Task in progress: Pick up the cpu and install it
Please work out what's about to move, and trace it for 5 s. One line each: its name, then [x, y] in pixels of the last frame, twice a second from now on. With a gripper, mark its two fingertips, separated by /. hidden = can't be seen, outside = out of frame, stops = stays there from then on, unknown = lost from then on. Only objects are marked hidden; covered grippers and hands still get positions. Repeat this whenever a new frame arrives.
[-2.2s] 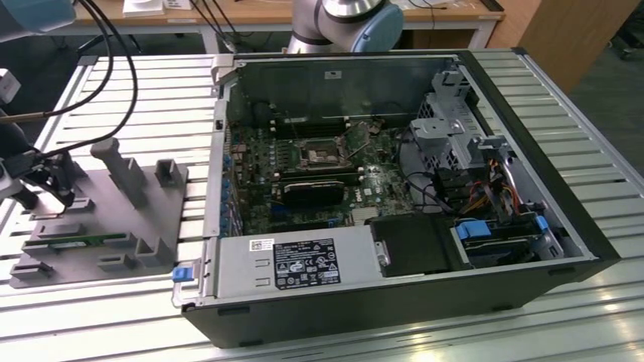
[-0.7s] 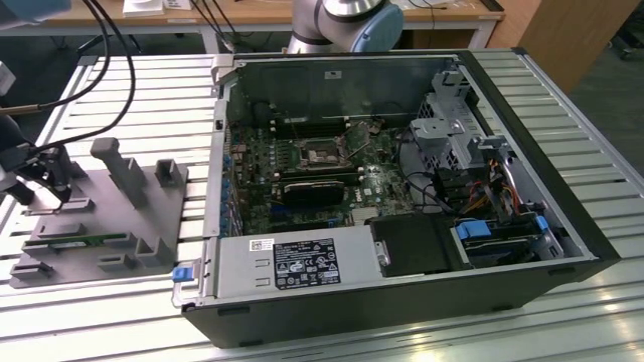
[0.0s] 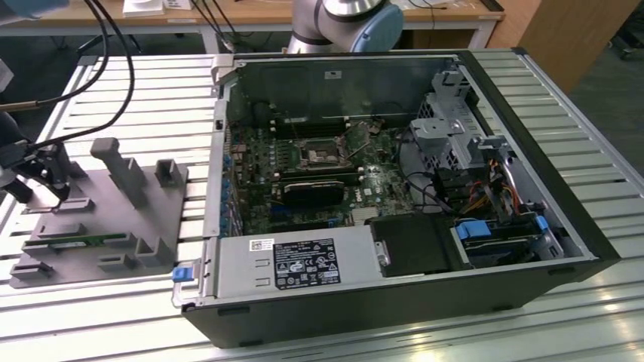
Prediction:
silver square CPU: [41, 199] [40, 198] [39, 196] [38, 195] [37, 194] [36, 192] [35, 190] [34, 189] [33, 187] stops
gripper: [70, 213]/[39, 216] [69, 211]/[38, 214] [68, 210]/[36, 213] [67, 209]/[35, 212] [66, 207]/[34, 210] [65, 206]/[33, 209] [63, 204]/[31, 207] [62, 203]/[30, 206] [61, 202]/[29, 205] stops

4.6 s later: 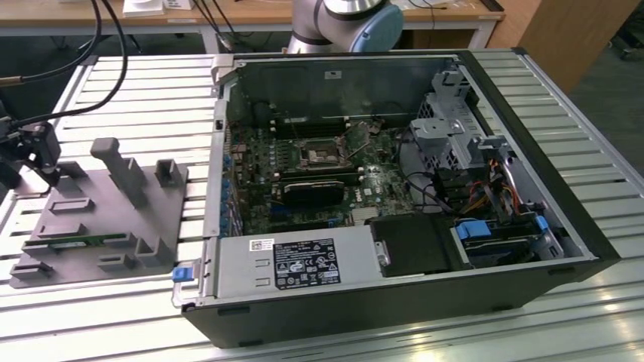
silver square CPU: [31, 185] [31, 184] [30, 183] [29, 182] [27, 180] [26, 179] [25, 178] [24, 176] [23, 175] stops
gripper: [60, 200]/[27, 203] [59, 198]/[26, 202] [58, 197]/[26, 201] [58, 196]/[25, 199] [57, 195]/[24, 198] [56, 194]/[23, 197] [55, 193]/[22, 196] [54, 191]/[21, 195] stops

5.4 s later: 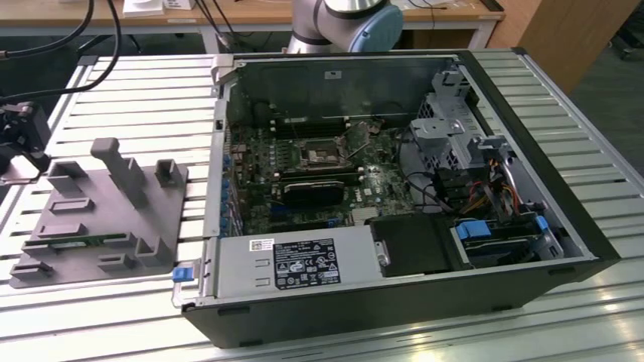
silver square CPU: [21, 170] [19, 168] [17, 165] [15, 163] [14, 161] [12, 159] [11, 157] [9, 155] [8, 153] stops
gripper: [50, 186]/[16, 189] [48, 184]/[14, 187] [46, 182]/[12, 185] [45, 180]/[10, 183] [43, 179]/[8, 182] [42, 177]/[7, 180] [40, 175]/[5, 178] [39, 173]/[4, 177] [38, 172]/[2, 175] [36, 170]/[0, 173] [35, 167]/outside

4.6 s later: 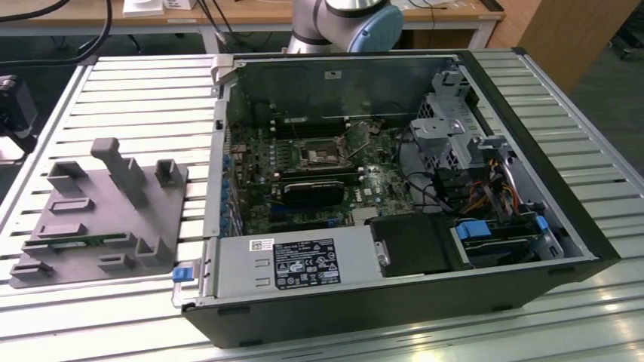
silver square CPU: [6, 151] [5, 149] [3, 146] [2, 145] [1, 142] [1, 140] [1, 138] [1, 135] [0, 133] [0, 131] hidden
gripper: [36, 169]/outside [34, 167]/outside [33, 165]/outside [31, 163]/outside [30, 161]/outside [28, 159]/outside [26, 156]/outside [24, 153]/outside [21, 151]/outside [19, 148]/outside [16, 145]/outside

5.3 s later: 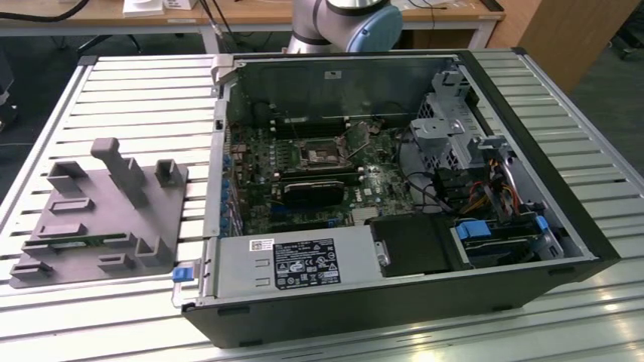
gripper: [14, 143]/outside [12, 139]/outside [9, 136]/outside [8, 134]/outside [7, 133]/outside [6, 132]/outside [5, 131]/outside [4, 129]/outside [2, 127]/outside outside outside

